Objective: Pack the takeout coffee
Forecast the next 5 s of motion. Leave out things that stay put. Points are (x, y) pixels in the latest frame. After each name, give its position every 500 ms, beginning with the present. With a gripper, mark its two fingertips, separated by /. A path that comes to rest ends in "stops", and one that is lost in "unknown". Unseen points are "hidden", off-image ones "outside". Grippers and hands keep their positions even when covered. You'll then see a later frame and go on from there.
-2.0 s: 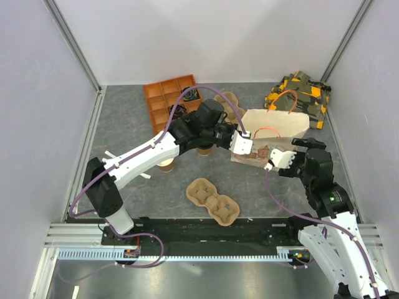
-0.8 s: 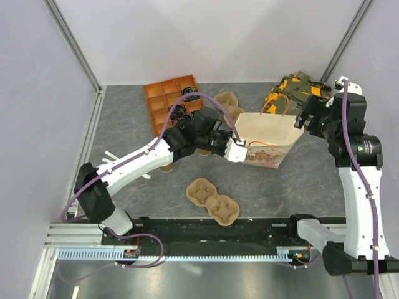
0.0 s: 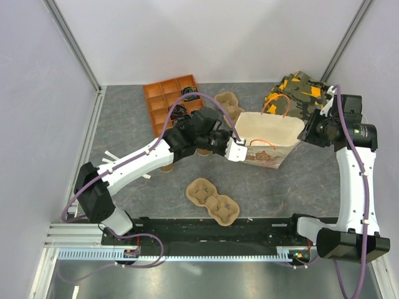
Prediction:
paper bag with orange handles: (267, 139) (268, 143) (268, 149) (268, 157) (269, 158) (268, 157) (265, 154) (262, 153) (260, 159) stops
brown pulp cup carrier: (213, 201) (213, 201) (213, 201) (213, 201) (213, 201) (213, 200) (216, 189) (213, 167) (205, 120) (229, 125) (232, 116)
robot's left gripper: (240, 145)/(240, 145) (231, 143)/(231, 152) (187, 183)/(192, 189) (183, 186)/(190, 189) (185, 184)/(193, 185) (185, 187)/(193, 187) (191, 187)/(192, 187) (182, 160)/(182, 160) (163, 111)/(163, 111) (205, 115)/(205, 115) (206, 109)/(206, 109)
robot's right gripper: (300, 137)/(306, 139) (301, 142)/(301, 142) (301, 155)/(301, 155) (301, 161)/(301, 161) (300, 169)/(300, 169) (298, 172)/(298, 172) (294, 172)/(294, 172) (289, 172)/(289, 172) (287, 176)/(287, 176) stops

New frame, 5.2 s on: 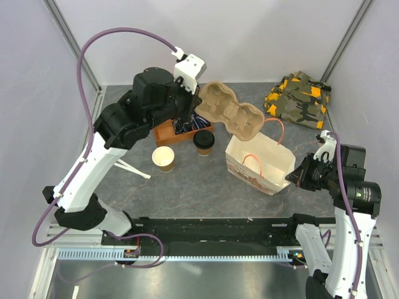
paper bag with orange handles: (259, 161) (259, 163) (259, 163) (259, 162) (260, 160) (259, 157) (259, 158) (259, 157) (258, 155) (257, 158) (250, 161)
brown pulp cup carrier: (230, 111) (246, 134) (257, 150) (259, 155) (260, 157) (260, 155) (260, 157) (261, 157) (259, 159) (253, 158) (246, 159)
robot's left gripper: (202, 100)/(202, 100) (216, 123)/(216, 123) (231, 137)/(231, 137) (236, 144)/(236, 144) (240, 146)/(240, 146) (238, 140)/(238, 140) (242, 135)/(242, 135) (245, 140)/(245, 140) (244, 149)/(244, 149) (240, 150)/(240, 150) (230, 148)/(230, 148)
robot's right gripper: (287, 177)/(287, 177) (287, 175)/(287, 175) (288, 174)/(288, 174) (284, 177)/(284, 177) (283, 176)/(283, 176) (279, 176)/(279, 176) (278, 175)/(278, 175) (276, 174)/(276, 174) (274, 172)/(274, 172) (266, 173)/(266, 173) (260, 178)/(260, 178)

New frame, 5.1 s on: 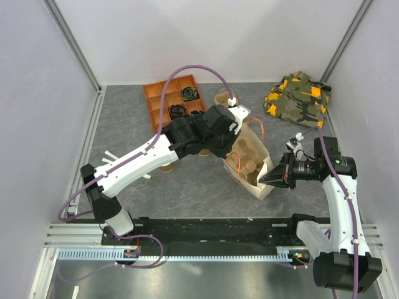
paper bag with orange handles: (249, 161) (250, 163) (251, 163) (255, 164) (259, 165) (258, 161) (257, 157) (254, 159) (254, 159) (255, 157) (258, 156)
brown pulp cup carrier: (244, 159) (247, 166) (248, 166) (251, 166) (254, 167) (255, 164) (252, 160) stops
robot's left gripper: (231, 150)/(231, 150) (234, 155)/(234, 155) (239, 153)/(240, 154) (241, 153)/(241, 154) (241, 157)/(243, 159) (241, 147)/(248, 156) (215, 127)/(227, 137) (217, 123)/(230, 132) (228, 135)/(236, 141) (233, 142)/(233, 142) (230, 145)/(230, 145)
robot's right gripper: (260, 180)/(260, 180) (260, 183)/(260, 183) (259, 180)/(259, 180) (259, 179)/(259, 179) (262, 181)/(262, 181) (262, 180)/(262, 180) (261, 179)/(261, 179) (260, 183)/(260, 183) (260, 183)/(260, 183) (262, 179)/(263, 180) (262, 162)/(277, 165)

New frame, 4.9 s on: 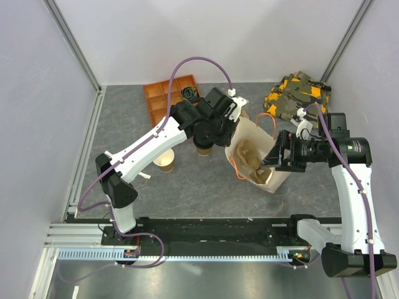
paper bag with orange handles: (257, 156) (259, 155) (260, 155) (260, 157) (258, 157) (258, 158) (260, 163) (261, 165) (265, 167) (265, 169) (260, 168)
brown pulp cup carrier: (252, 161) (252, 160) (252, 162) (253, 162) (254, 163) (254, 164) (256, 168) (258, 170) (260, 172) stops
robot's left gripper: (230, 145)/(230, 145) (231, 147)/(231, 147) (231, 150)/(231, 150) stops
robot's right gripper: (261, 164)/(276, 168) (274, 141)/(286, 137) (270, 137)/(272, 135) (251, 159)/(252, 157) (245, 159)/(246, 158) (245, 152)/(245, 152) (241, 151)/(241, 151) (241, 160)/(241, 160) (240, 167)/(240, 167) (241, 169)/(241, 169) (243, 151)/(243, 151)

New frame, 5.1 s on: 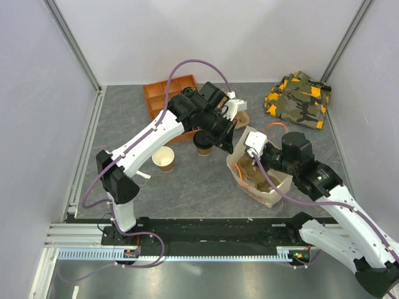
robot's left gripper: (233, 153)/(233, 153) (235, 158)/(235, 158) (237, 155)/(237, 155) (233, 150)/(233, 150) (228, 148)/(228, 148) (225, 145)/(225, 145) (223, 142)/(225, 144) (219, 143)/(222, 145) (216, 141)/(224, 147) (227, 146)/(235, 152) (234, 151)/(237, 154)
robot's right gripper: (245, 153)/(245, 153) (250, 163)/(250, 163) (250, 173)/(250, 173) (258, 190)/(258, 190) (261, 193)/(261, 193) (262, 191)/(262, 191) (260, 183)/(260, 183) (258, 170)/(258, 170) (256, 153)/(256, 151) (259, 138)/(264, 129) (265, 145)/(284, 125)

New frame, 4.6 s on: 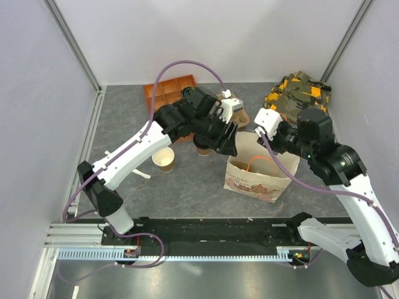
paper bag with orange handles: (261, 168) (259, 167) (256, 167) (253, 168) (251, 169) (252, 173) (254, 176) (255, 175) (260, 178) (266, 185) (269, 183)
brown pulp cup carrier: (258, 173) (257, 173) (257, 172) (257, 172) (257, 172) (257, 172) (256, 172) (254, 173) (255, 176) (261, 180) (267, 175)
robot's left gripper: (230, 148)/(237, 154) (235, 151)/(236, 153) (239, 140)/(239, 140) (230, 147)/(230, 147) (226, 149)/(226, 149) (227, 149)/(227, 149) (228, 154)/(228, 154) (228, 157)/(228, 158) (194, 122)/(210, 136) (195, 125)/(210, 138) (196, 127)/(210, 141)
robot's right gripper: (260, 138)/(266, 126) (266, 147)/(287, 128) (273, 149)/(297, 135) (284, 155)/(308, 136) (272, 176)/(286, 158) (267, 172)/(278, 155) (272, 174)/(279, 162) (277, 166)/(277, 166) (281, 163)/(281, 163) (282, 160)/(282, 160) (282, 158)/(282, 158)

